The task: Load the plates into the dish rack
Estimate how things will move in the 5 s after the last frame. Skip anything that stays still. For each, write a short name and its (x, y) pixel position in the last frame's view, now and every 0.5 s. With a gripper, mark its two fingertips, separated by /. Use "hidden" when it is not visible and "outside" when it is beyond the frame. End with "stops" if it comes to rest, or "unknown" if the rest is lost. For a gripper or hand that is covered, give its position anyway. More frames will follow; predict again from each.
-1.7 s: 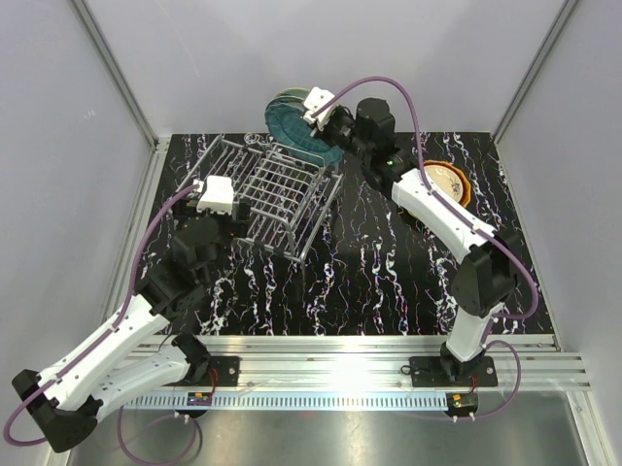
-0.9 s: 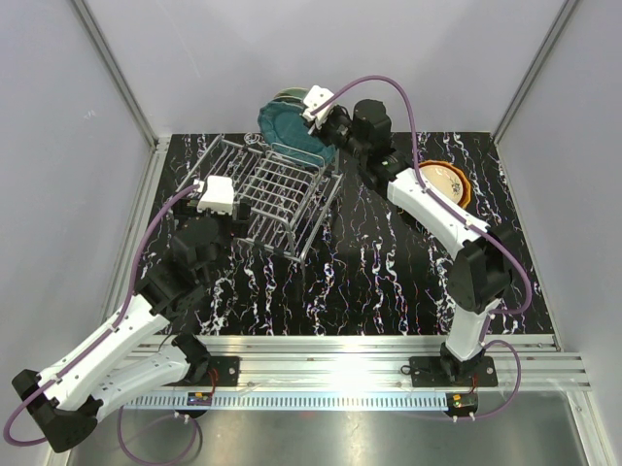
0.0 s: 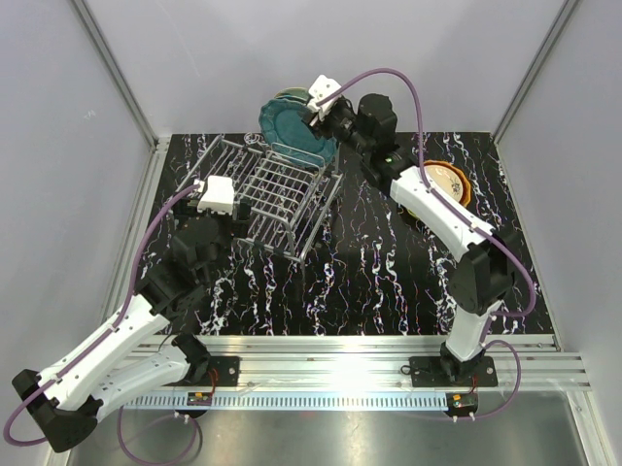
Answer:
robot's right gripper: (298, 112)/(310, 96) (340, 119)/(362, 103) (479, 152)/(489, 160) (469, 182)/(474, 187) (461, 191)/(466, 196) (458, 196)/(462, 201) (455, 201)/(457, 202) (454, 200)/(457, 203) (453, 201)/(457, 206) (455, 200)/(461, 206) (457, 200)/(462, 205)

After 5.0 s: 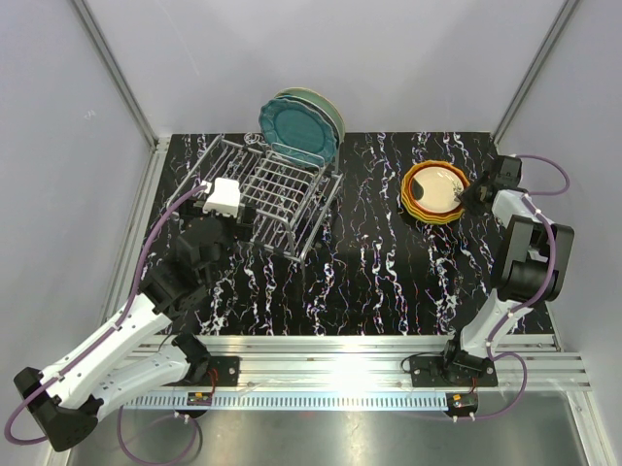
cream plate with dark patch: (436, 189) (436, 189) (437, 189) (438, 189) (431, 184) (411, 171) (385, 167) (347, 162) (331, 148) (324, 147) (317, 147)
robot's right gripper: (457, 200)/(462, 205) (458, 201)/(460, 204) (459, 202)/(460, 203) (461, 199)/(462, 200) (463, 192)/(463, 192) (438, 178)/(438, 178) (417, 169)/(417, 169) (377, 156)/(377, 156) (359, 141)/(359, 141) (352, 140)/(352, 140) (342, 143)/(342, 143)

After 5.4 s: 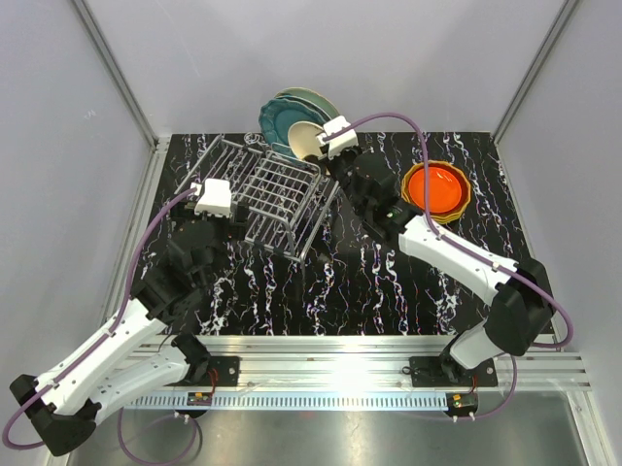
cream plate with dark patch: (312, 147) (294, 154) stops
bright orange plate: (434, 189) (434, 189) (434, 189) (434, 189) (434, 189) (434, 189) (434, 189) (434, 185) (436, 178) (415, 171) (366, 170)
robot's right gripper: (330, 142)/(336, 139) (329, 139)/(335, 135) (370, 144)/(380, 142) (475, 172)/(480, 176) (460, 191)/(465, 196) (458, 198)/(463, 203) (457, 198)/(462, 203) (457, 195)/(458, 196) (464, 183)/(464, 184) (443, 174)/(444, 174) (394, 164)/(394, 164)

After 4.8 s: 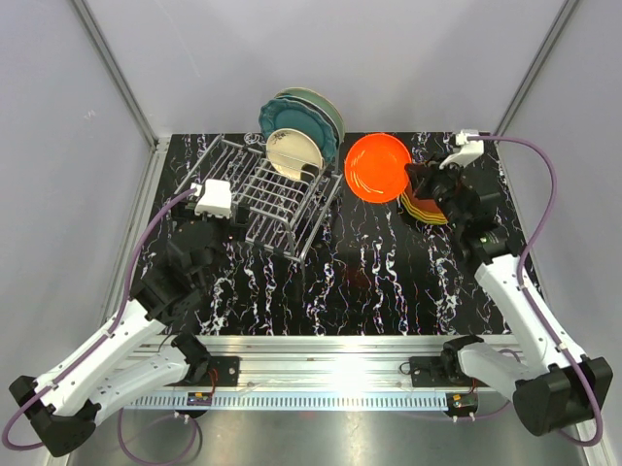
bright orange plate: (378, 168) (341, 174) (336, 162) (330, 154) (322, 153) (322, 151) (319, 156) (319, 156) (310, 158) (290, 163) (289, 163)
robot's right gripper: (408, 165)/(409, 165) (369, 165)/(369, 165) (365, 148)/(365, 148) (351, 149)/(351, 149) (346, 145)/(346, 145) (350, 138)/(351, 138) (341, 146)/(341, 145) (333, 145)/(342, 139) (328, 138)/(330, 137) (321, 137)/(329, 132) (360, 133)/(372, 129)

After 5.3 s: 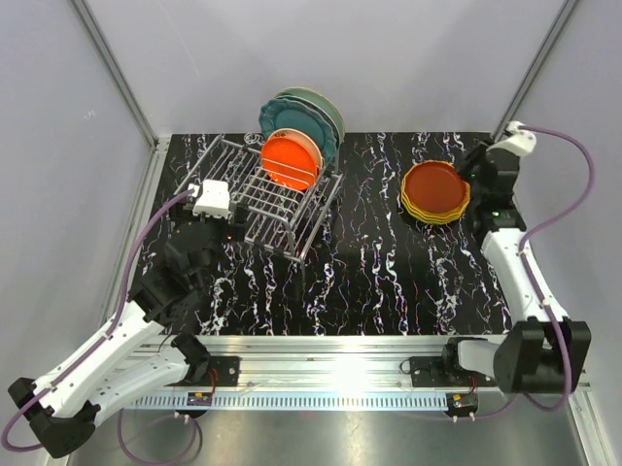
reddish-brown plate: (435, 187) (435, 187) (435, 187) (436, 185) (434, 167) (405, 138) (364, 154) (340, 165) (332, 166) (329, 164) (327, 162)
robot's right gripper: (465, 152)/(475, 157) (463, 201)/(468, 207) (461, 198)/(465, 203) (458, 200)/(460, 202) (467, 181)/(467, 181) (443, 147)/(443, 147) (404, 153)/(404, 153) (376, 160)/(376, 160) (371, 158)/(371, 158) (351, 166)/(351, 166) (357, 155)/(357, 155)

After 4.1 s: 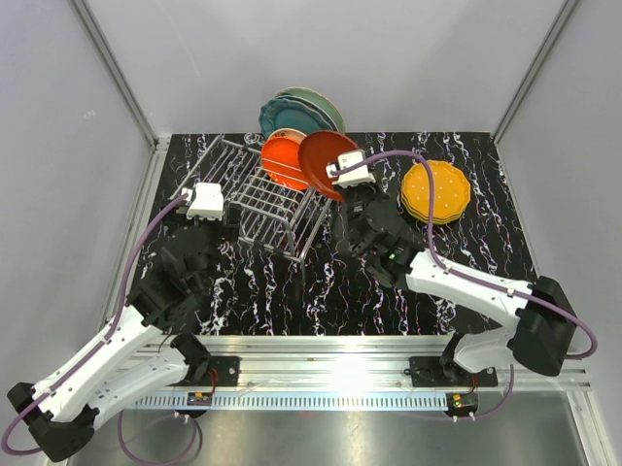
reddish-brown plate: (330, 166) (329, 163) (327, 161) (322, 161) (313, 163) (303, 165) (293, 166) (288, 165) stops
robot's right gripper: (366, 160)/(366, 160) (351, 163)/(351, 163) (358, 154)/(358, 154) (352, 156)/(352, 156) (342, 162)/(342, 162) (327, 161)/(329, 160) (308, 162)/(319, 156) (302, 159)/(317, 150) (294, 153)/(311, 143) (285, 154)/(302, 144) (370, 125)/(392, 121)

